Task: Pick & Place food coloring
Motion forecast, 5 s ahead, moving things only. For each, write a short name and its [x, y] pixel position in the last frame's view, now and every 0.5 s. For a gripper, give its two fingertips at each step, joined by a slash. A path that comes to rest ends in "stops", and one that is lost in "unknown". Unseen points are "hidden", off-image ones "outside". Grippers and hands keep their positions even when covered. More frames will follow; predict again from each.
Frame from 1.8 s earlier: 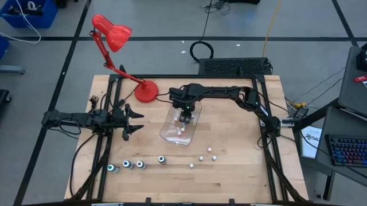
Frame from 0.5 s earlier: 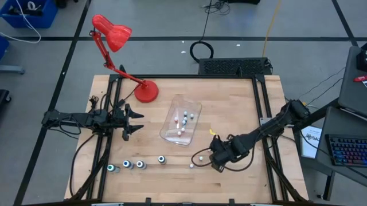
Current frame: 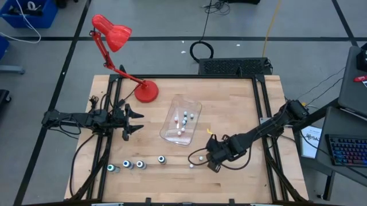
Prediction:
robot's right gripper: [213, 158]/[216, 153] [212, 160]/[214, 155] [212, 160]/[215, 155] [212, 161]/[214, 156] [212, 161]/[214, 156] [213, 159]/[214, 157] [210, 157]/[210, 155] [190, 121]/[190, 120] [189, 119]/[189, 117] [188, 124]/[188, 122] [190, 126]/[190, 125]

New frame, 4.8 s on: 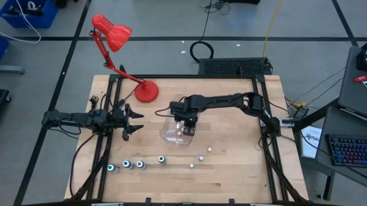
robot's right gripper: [189, 125]/[189, 124] [189, 126]/[189, 125] [189, 129]/[190, 123] [198, 131]/[200, 126] [208, 150]/[211, 145] [207, 152]/[209, 147] [208, 151]/[210, 145] [209, 149]/[210, 147] [194, 132]/[195, 131] [181, 112]/[181, 111] [186, 109]/[186, 108]

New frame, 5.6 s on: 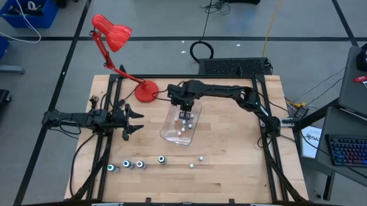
robot's right gripper: [186, 107]/[186, 106] [188, 112]/[189, 111] [188, 113]/[188, 109] [192, 112]/[193, 109] [204, 148]/[205, 144] [204, 158]/[205, 152] [201, 159]/[201, 153] [200, 162]/[200, 156] [199, 163]/[200, 157] [199, 162]/[200, 157] [199, 155]/[199, 154]

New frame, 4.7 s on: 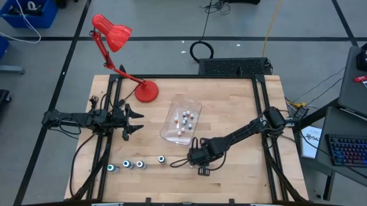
purple food coloring bottle: [192, 166] [192, 166] [192, 166] [192, 166] [192, 166] [192, 166] [192, 166] [192, 166] [192, 166] [190, 159] [188, 149]
robot's right gripper: [200, 161]/[200, 159] [195, 136]/[195, 136] [192, 108]/[192, 108] [188, 122]/[188, 122] [191, 170]/[189, 163] [194, 167]/[192, 160] [191, 167]/[190, 160] [190, 168]/[189, 162] [190, 168]/[189, 163] [189, 166]/[189, 164] [181, 121]/[181, 119]

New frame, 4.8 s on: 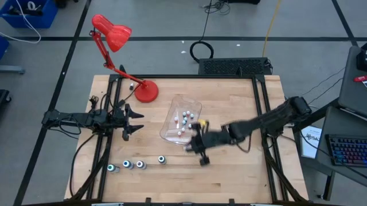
purple food coloring bottle: [188, 149] hidden hidden hidden hidden hidden [175, 110] stops
robot's left gripper: [145, 116]/[145, 126] [145, 116]/[145, 126] [145, 116]/[145, 126] [145, 116]/[145, 126] [145, 116]/[145, 126] [145, 116]/[145, 126] [145, 116]/[145, 126] [145, 116]/[145, 126] [144, 114]/[143, 123] [130, 99]/[136, 102] [122, 93]/[131, 95]
robot's right gripper: [184, 148]/[184, 147] [184, 102]/[184, 101] [175, 108]/[176, 106] [176, 106]/[176, 105] [172, 110]/[173, 105] [171, 105]/[172, 100] [202, 113]/[203, 107] [226, 116]/[227, 109] [228, 119]/[228, 113] stops

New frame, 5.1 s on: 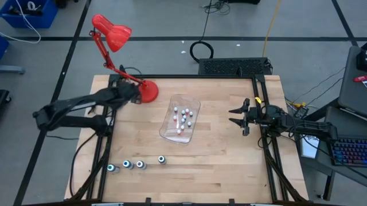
red desk lamp: [123, 58] [122, 57] [124, 56] [122, 56] [122, 56] [124, 56] [128, 58] [131, 60] stops
robot's left gripper: [125, 92]/[134, 94] [126, 89]/[134, 90] [127, 87]/[135, 88] [124, 89]/[132, 90] [127, 88]/[127, 88] [128, 86]/[129, 86] [131, 89]/[131, 89] [142, 97]/[142, 97] [151, 99]/[151, 99] [142, 96]/[142, 96] [132, 97]/[132, 97]

